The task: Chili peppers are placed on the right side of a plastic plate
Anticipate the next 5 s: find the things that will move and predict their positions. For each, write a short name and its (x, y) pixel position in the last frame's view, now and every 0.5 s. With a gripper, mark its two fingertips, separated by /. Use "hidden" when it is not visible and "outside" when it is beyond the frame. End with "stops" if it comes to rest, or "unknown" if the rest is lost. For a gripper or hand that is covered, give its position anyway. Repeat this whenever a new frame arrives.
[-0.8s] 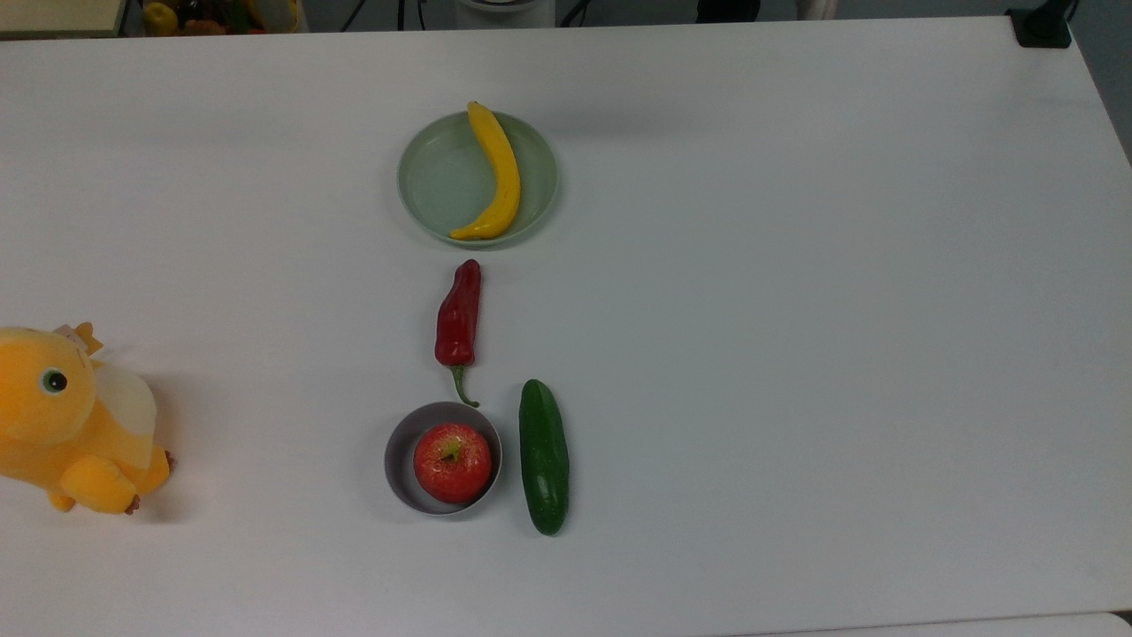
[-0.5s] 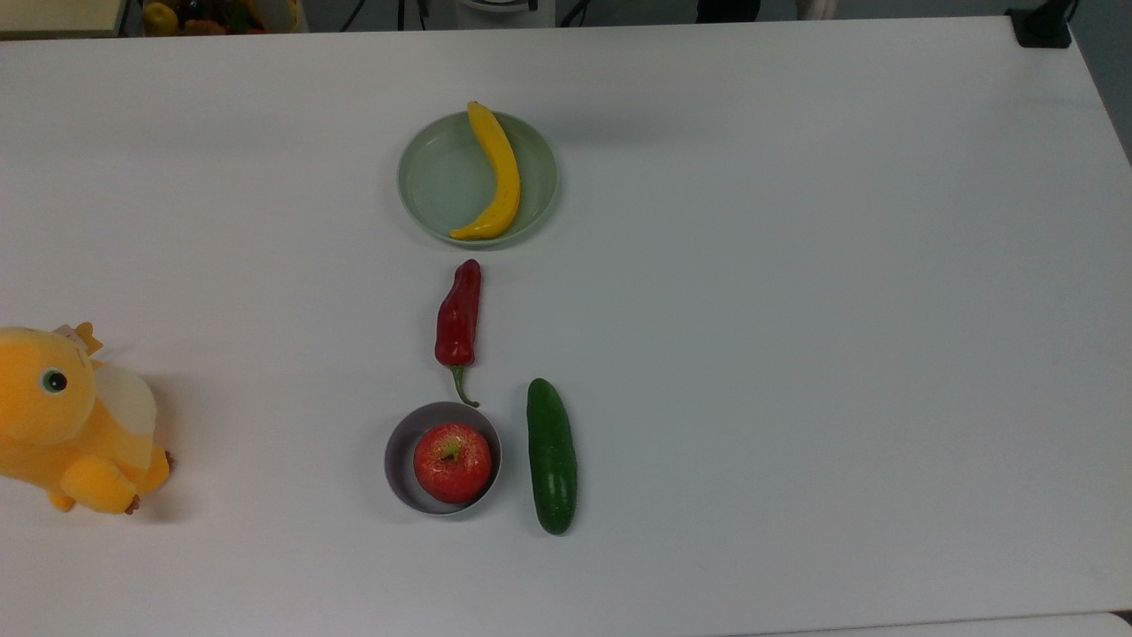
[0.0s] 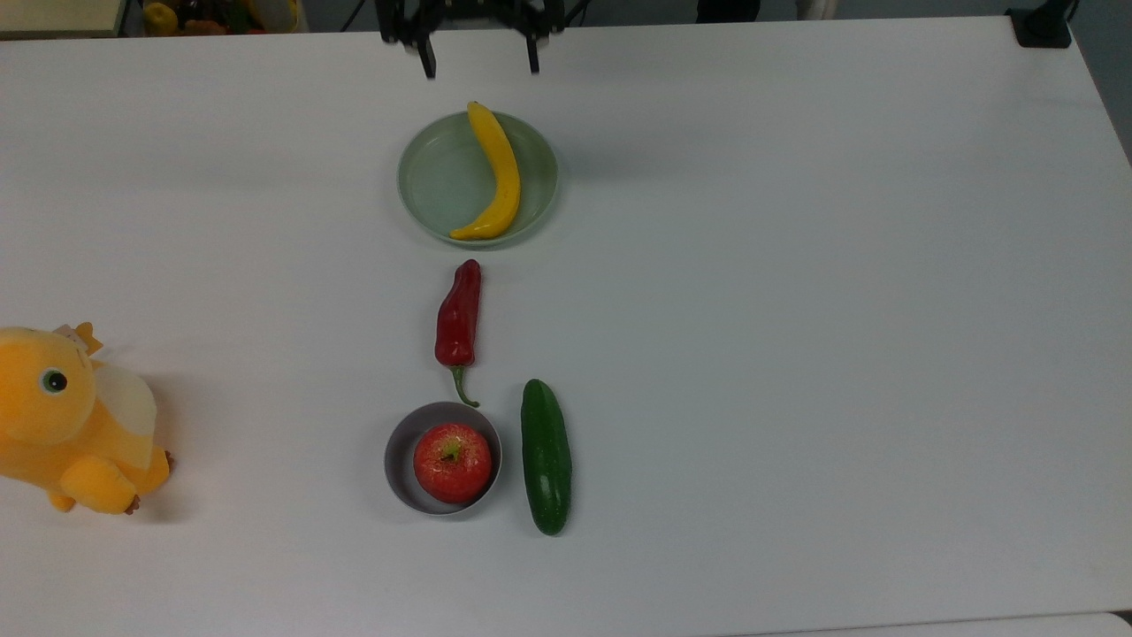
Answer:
red chili pepper: (458, 326) (458, 326) (458, 326) (458, 326) (458, 326) (458, 326) (458, 327) (447, 321) (419, 277) (388, 205) (366, 135)
gripper: (436, 69)/(529, 63) (440, 203)/(527, 200) (430, 277)/(511, 275) (427, 301)/(504, 300) (426, 312)/(502, 311) (431, 315)/(491, 314) (445, 317)/(472, 317) (439, 317)/(466, 317) (407, 262)/(436, 263) (375, 194)/(404, 196) (351, 117)/(379, 116)

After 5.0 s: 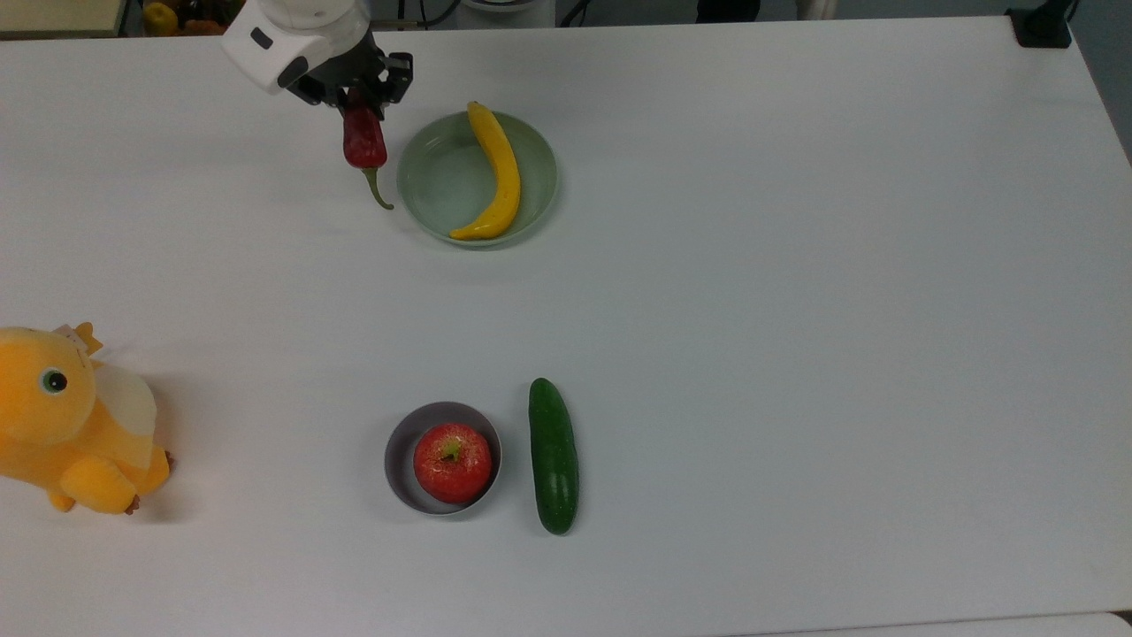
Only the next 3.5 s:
red chili pepper: (364, 129) (347, 143) (341, 159) stops
gripper: (350, 115)/(377, 115) (337, 134)/(363, 134) (330, 152)/(355, 152) (332, 155)/(357, 155) (316, 153)/(375, 153) (309, 152)/(378, 151) (261, 51)/(346, 51) outside

